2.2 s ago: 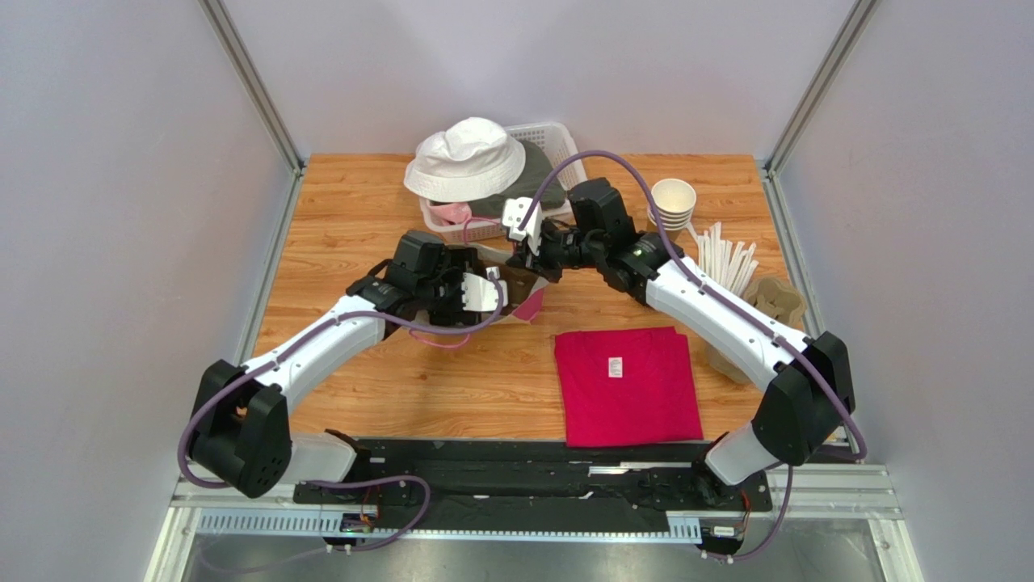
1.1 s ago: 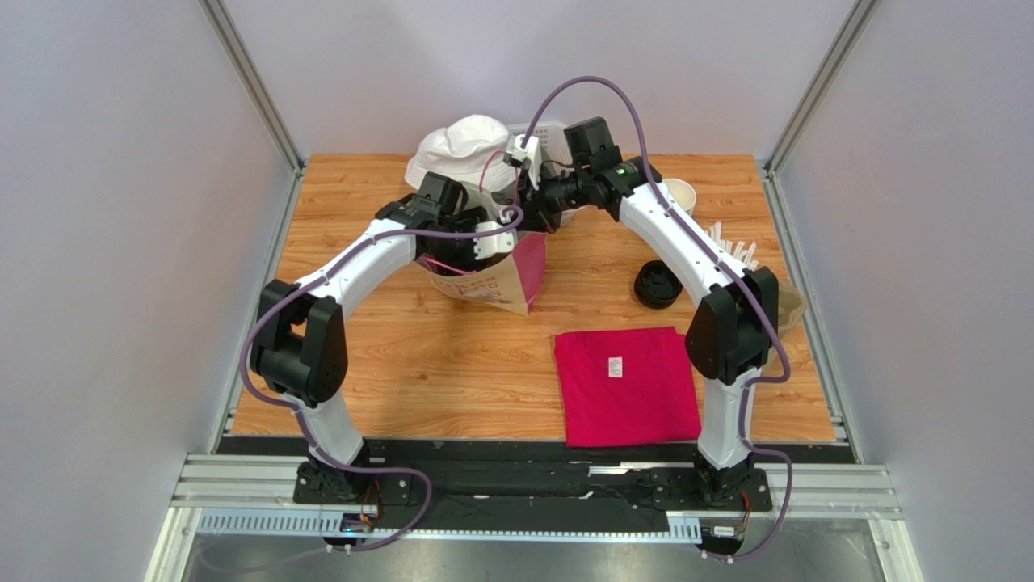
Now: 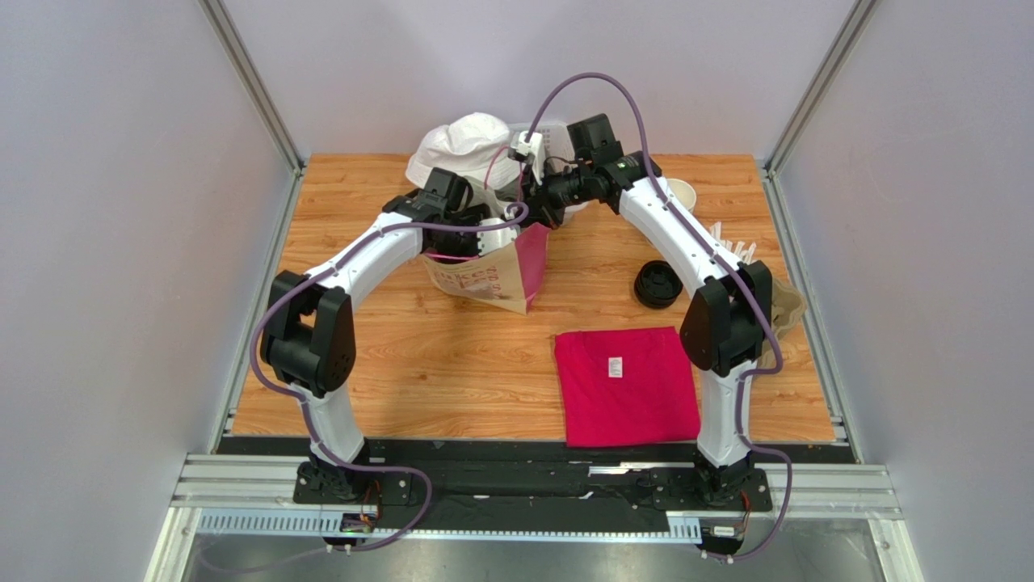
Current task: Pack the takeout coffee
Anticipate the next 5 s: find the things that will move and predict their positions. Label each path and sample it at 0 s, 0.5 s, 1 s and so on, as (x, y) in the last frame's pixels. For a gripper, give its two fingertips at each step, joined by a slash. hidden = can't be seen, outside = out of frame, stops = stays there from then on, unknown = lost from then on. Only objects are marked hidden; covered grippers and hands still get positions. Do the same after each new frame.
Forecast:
robot's left gripper: (464, 242)/(468, 277) (460, 243)/(465, 282) (456, 241)/(464, 281) (456, 230)/(465, 271) (449, 213)/(465, 255) (428, 169)/(460, 205) (407, 153)/(446, 181) (377, 141)/(421, 152) (378, 149)/(420, 156) (369, 174)/(411, 178) (367, 179)/(409, 181)
robot's right gripper: (512, 226)/(512, 226) (510, 225)/(510, 225) (507, 228)/(507, 228) (505, 231)/(505, 231) (508, 240)/(508, 240) (509, 241)/(510, 237) (506, 228)/(515, 204) (569, 164)/(601, 136) (705, 199)/(732, 195) (725, 217)/(736, 216) (715, 227)/(725, 226)

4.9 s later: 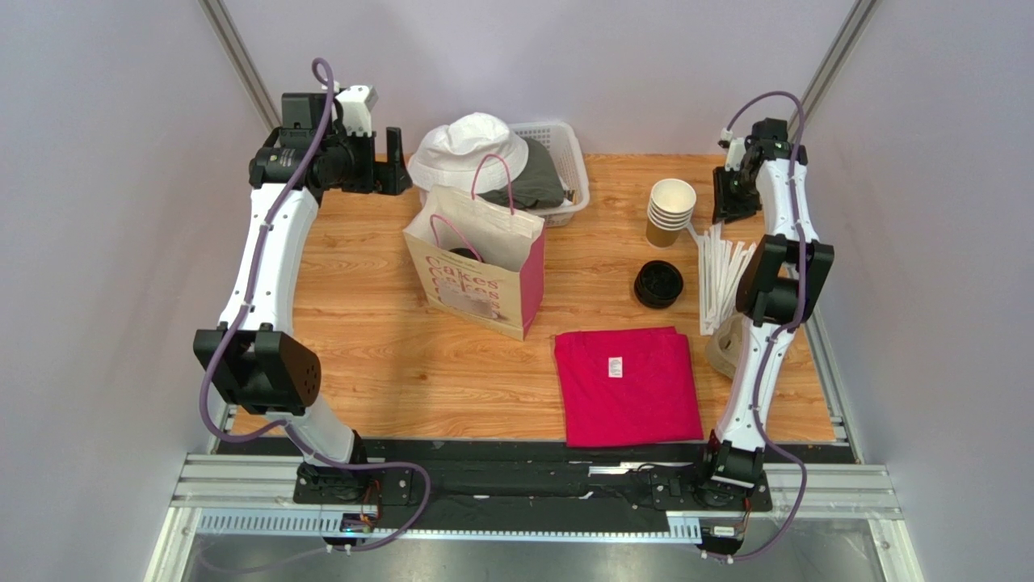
white wrapped straw: (716, 275) (716, 275) (716, 275) (716, 275) (716, 275) (716, 275) (716, 275) (716, 275) (716, 275) (721, 272) (725, 242)
robot's right gripper: (718, 222)/(727, 222) (715, 228)/(724, 227) (716, 234)/(724, 234) (723, 233)/(723, 233) (724, 227)/(724, 227) (728, 219)/(734, 219) (723, 232)/(734, 233) (721, 236)/(728, 236) (719, 235)/(724, 236) (719, 236)/(719, 236) (730, 195)/(730, 195)

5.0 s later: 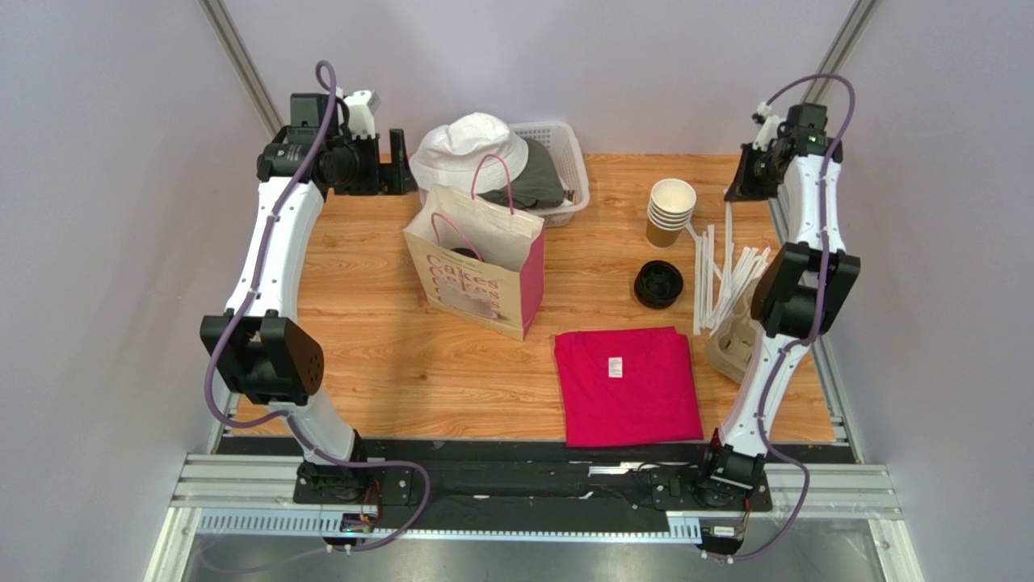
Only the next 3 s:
white wrapped straw: (729, 246) (636, 137) (532, 125) (494, 202) hidden hidden hidden
robot's left gripper: (374, 187)/(415, 186) (373, 185)/(414, 184) (371, 181)/(411, 179) (359, 185)/(401, 184) (358, 195)/(400, 195) (349, 202)/(392, 202) (348, 194)/(391, 196)
robot's right gripper: (729, 199)/(729, 199) (716, 87)/(716, 87) (510, 37)/(510, 37) (464, 142)/(464, 142) (460, 215)/(463, 204) (454, 173)/(475, 132) (614, 131)/(660, 117)

